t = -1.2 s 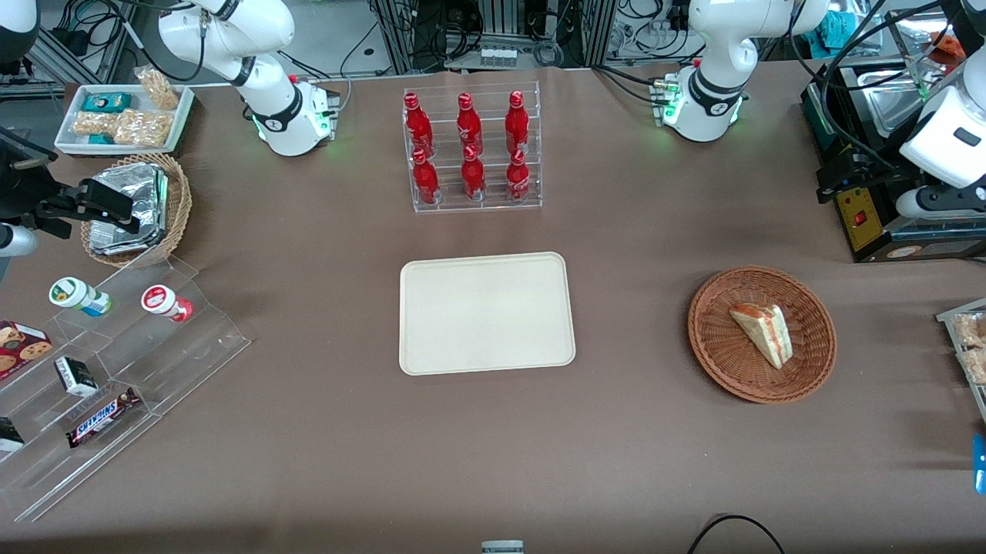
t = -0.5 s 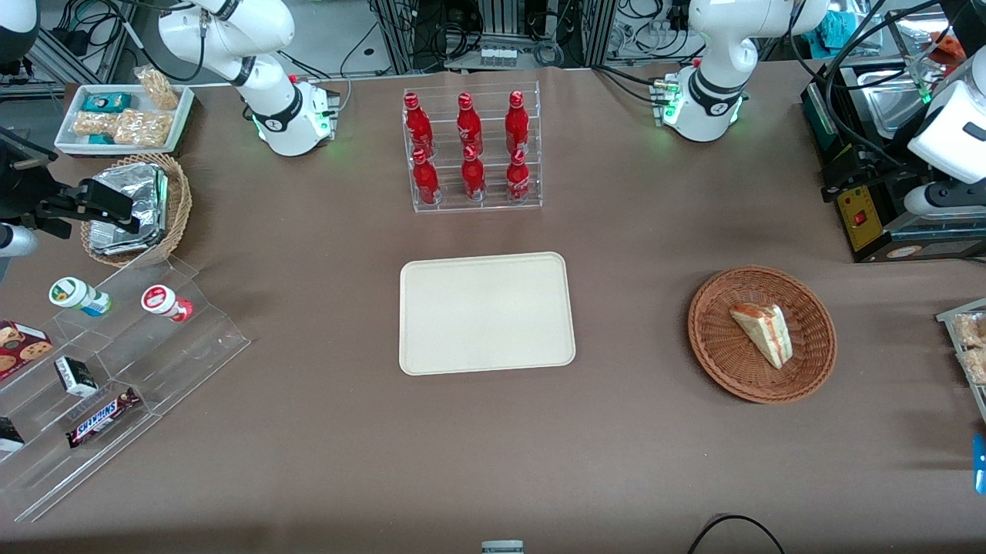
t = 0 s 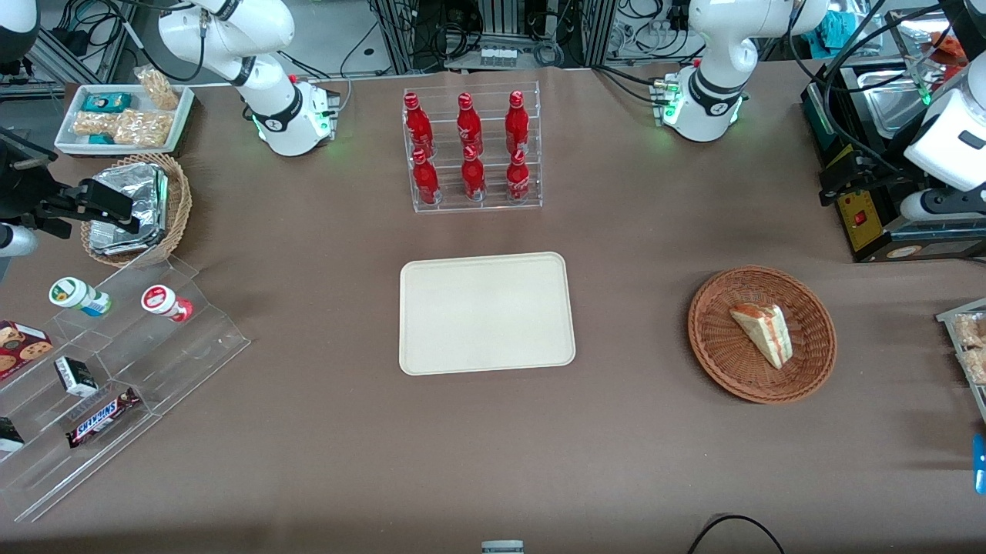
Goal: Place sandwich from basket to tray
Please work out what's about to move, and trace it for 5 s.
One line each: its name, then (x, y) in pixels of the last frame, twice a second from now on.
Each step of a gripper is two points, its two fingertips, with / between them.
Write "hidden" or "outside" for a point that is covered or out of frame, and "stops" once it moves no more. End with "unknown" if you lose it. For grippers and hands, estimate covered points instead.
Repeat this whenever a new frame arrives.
triangular sandwich: (766, 332) (766, 332) (766, 332) (766, 332) (764, 332) (745, 328) (640, 328) (540, 327) (493, 323) (481, 317) (479, 315)
gripper: (825, 200)/(890, 195) (807, 238)/(866, 234) (791, 296)/(839, 288) (774, 325)/(807, 302) (754, 329)/(777, 303) (743, 311)/(754, 305) (642, 301)/(649, 301) (529, 301)/(536, 300) (486, 303)/(493, 302) (475, 296)/(485, 294) (492, 296)/(534, 287)

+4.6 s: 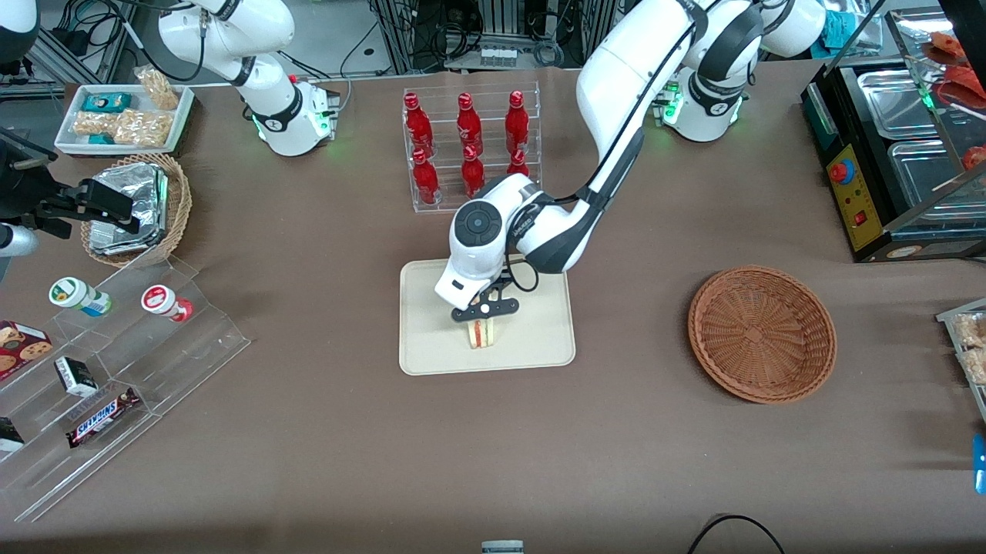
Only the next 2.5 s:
gripper: (469, 297)/(486, 294) (506, 296)/(551, 285) (591, 311)/(639, 299) (679, 273)/(732, 269) (766, 219)/(825, 225) (847, 199)/(914, 199)

